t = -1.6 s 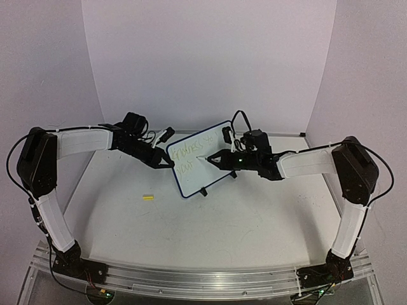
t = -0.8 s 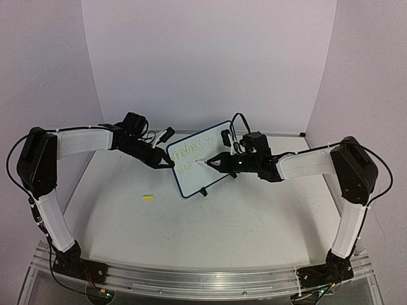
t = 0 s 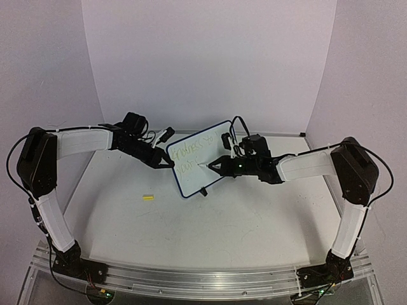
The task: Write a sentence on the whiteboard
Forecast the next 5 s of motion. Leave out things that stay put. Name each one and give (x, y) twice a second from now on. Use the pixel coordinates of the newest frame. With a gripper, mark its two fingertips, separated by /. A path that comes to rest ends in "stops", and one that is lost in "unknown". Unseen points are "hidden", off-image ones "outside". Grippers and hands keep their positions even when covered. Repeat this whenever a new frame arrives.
white marker with yellow ink: (209, 166) (209, 164) (209, 163) (210, 163) (212, 162) (212, 159) (211, 159) (211, 161) (211, 165) (213, 164) (217, 161)
right gripper: (209, 167)/(209, 165) (208, 165)/(208, 162) (208, 164)/(208, 161) (209, 165)/(209, 162) (211, 163)/(211, 160) (211, 161)/(211, 158) (211, 161)/(211, 158) (210, 163)/(210, 160) (210, 166)/(210, 163) (212, 165)/(212, 163) (216, 162)/(216, 159)

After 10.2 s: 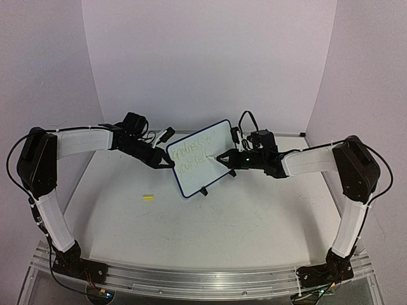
white marker with yellow ink: (217, 158) (218, 163) (216, 166) (217, 157) (217, 156) (216, 157) (215, 157) (216, 156) (224, 152) (230, 149) (231, 149)
right gripper: (216, 159)/(216, 157) (217, 164)/(217, 162) (215, 168)/(215, 165) (216, 158)/(216, 156) (216, 157)/(216, 155) (215, 158)/(215, 155) (214, 158)/(214, 156) (216, 158)/(216, 155) (223, 154)/(223, 151) (230, 150)/(230, 147) (231, 151)/(231, 148)

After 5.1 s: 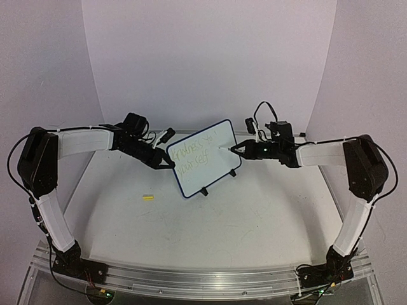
white marker with yellow ink: (231, 149) (229, 147) (227, 145) (226, 147) (227, 152) (228, 157) (227, 156) (227, 156) (227, 155) (227, 153) (228, 151)
right gripper: (231, 151)/(231, 148) (228, 149)/(228, 146) (226, 147)/(226, 144) (225, 148)/(225, 145) (226, 154)/(226, 151) (227, 158)/(227, 155) (227, 158)/(227, 155) (227, 157)/(227, 155) (226, 156)/(226, 154) (226, 154)/(226, 152) (228, 152)/(228, 150)

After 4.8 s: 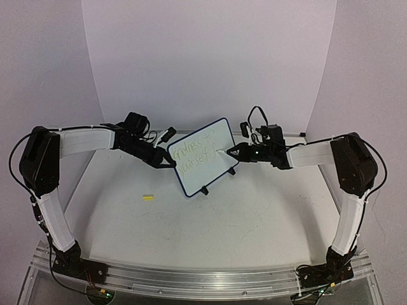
white marker with yellow ink: (227, 152) (231, 150) (234, 147) (232, 148) (230, 148) (230, 150) (231, 153) (231, 148) stops
right gripper: (226, 153)/(226, 151) (230, 151)/(230, 148) (233, 149)/(233, 146) (232, 149)/(232, 147) (230, 150)/(230, 147) (229, 151)/(229, 148) (230, 154)/(230, 151) (230, 149)/(230, 147) stops

